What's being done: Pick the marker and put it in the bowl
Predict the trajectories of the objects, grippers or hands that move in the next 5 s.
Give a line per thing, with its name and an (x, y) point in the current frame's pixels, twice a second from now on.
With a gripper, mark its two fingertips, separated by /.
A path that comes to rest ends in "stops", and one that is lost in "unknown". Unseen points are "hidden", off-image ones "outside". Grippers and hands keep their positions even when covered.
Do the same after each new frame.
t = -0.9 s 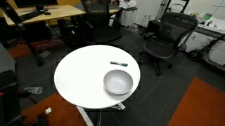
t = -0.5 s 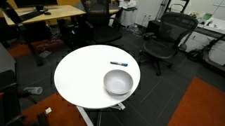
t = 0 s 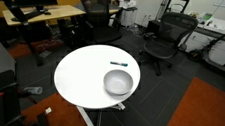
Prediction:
gripper: (29, 28)/(23, 20) (49, 28)/(45, 22) (71, 33)/(68, 26) (85, 39)/(83, 33) (97, 46)/(96, 38) (107, 49)/(106, 42) (112, 54)/(112, 47) (115, 59)/(115, 51) (116, 63)/(117, 55) (117, 64)/(119, 57) (118, 65)/(119, 58)

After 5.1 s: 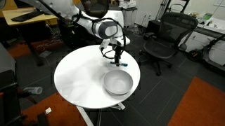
teal-capped marker: (119, 64) (119, 64) (119, 64) (119, 63) (120, 55) (117, 53) (113, 51) (114, 62) (114, 72) (115, 73) (118, 86)
gripper: (118, 66)/(119, 59) (117, 67)/(119, 60) (118, 66)/(119, 63) (118, 65)/(119, 64) (120, 57)/(120, 55) (118, 50)/(118, 49) (113, 53)/(113, 51) (111, 64)/(111, 62) (113, 74)/(114, 72) (115, 75)/(115, 72) (116, 76)/(116, 69)

